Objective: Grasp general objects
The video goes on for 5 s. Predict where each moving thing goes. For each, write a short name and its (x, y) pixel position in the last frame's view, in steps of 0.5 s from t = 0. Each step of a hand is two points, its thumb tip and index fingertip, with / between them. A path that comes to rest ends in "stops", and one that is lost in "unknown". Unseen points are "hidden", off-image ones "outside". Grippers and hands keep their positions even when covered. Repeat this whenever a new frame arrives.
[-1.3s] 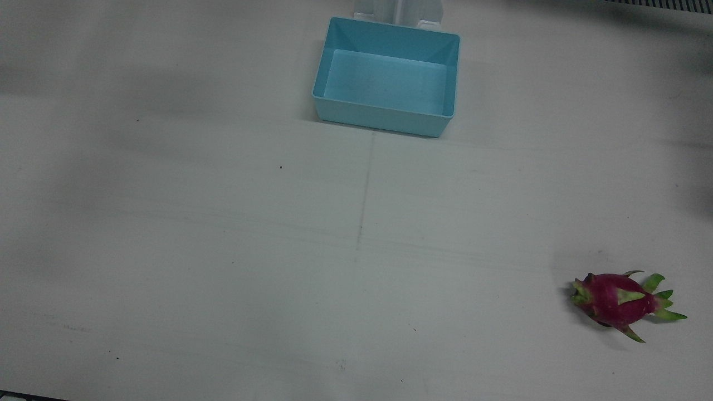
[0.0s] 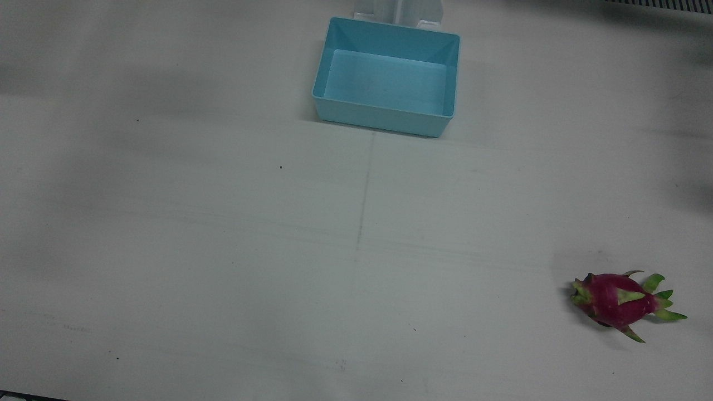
white five-fingered robot hand: outside outside (711, 262)/(693, 314) (687, 266)/(670, 321) (654, 272)/(637, 332) (629, 276)/(608, 338) (620, 275)/(586, 336) (614, 273)/(570, 329) (614, 270)/(571, 312) (619, 268)/(585, 299) (619, 266)/(588, 295)

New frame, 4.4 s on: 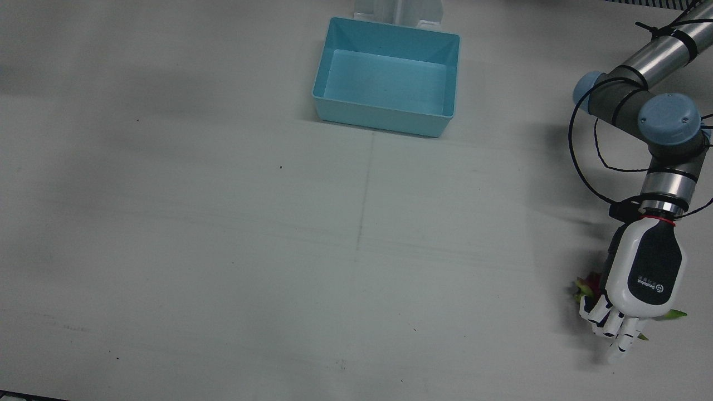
pink dragon fruit: (623, 300) (628, 296) (633, 292) (631, 283) (621, 268) (565, 217) (509, 167) (455, 118) (423, 83) (391, 48) (393, 74)
white five-fingered robot hand: (618, 268)/(584, 300) (619, 267)/(587, 296) (620, 265)/(591, 293) (617, 255)/(589, 281) (607, 240)/(580, 262) (554, 187)/(520, 203) (500, 134)/(459, 144) (449, 83)/(401, 87) (421, 48)/(370, 52) (392, 13)/(340, 16) (379, 12)/(318, 10)

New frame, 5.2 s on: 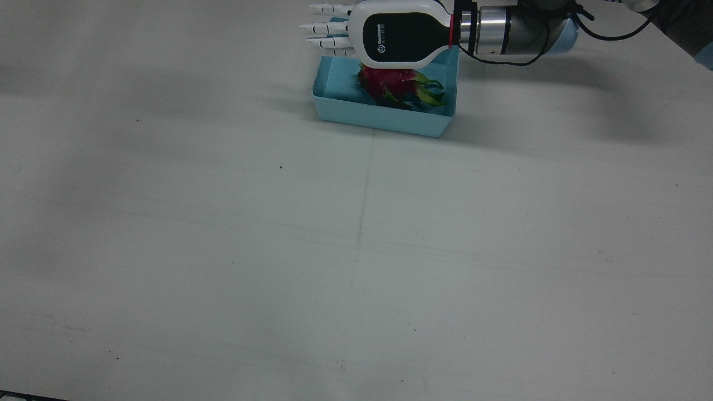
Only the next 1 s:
white five-fingered robot hand: (374, 11)/(310, 8) (462, 113)/(416, 117) (549, 215)/(522, 226)

